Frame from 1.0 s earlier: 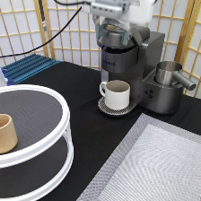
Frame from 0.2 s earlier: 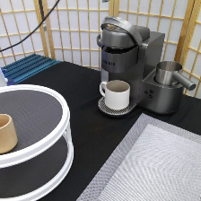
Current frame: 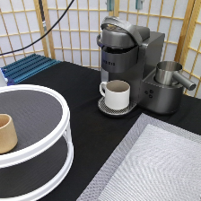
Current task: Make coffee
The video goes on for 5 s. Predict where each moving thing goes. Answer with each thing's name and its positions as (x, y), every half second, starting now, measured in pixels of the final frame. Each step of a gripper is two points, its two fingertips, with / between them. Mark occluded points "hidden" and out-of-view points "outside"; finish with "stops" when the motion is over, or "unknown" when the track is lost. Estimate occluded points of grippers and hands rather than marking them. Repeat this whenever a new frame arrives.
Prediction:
silver coffee maker handle: (123, 29) (122, 35) (121, 42) (120, 48) stops
gripper: outside outside outside (111, 4)/(115, 20) outside/(118, 9) outside outside outside outside outside outside

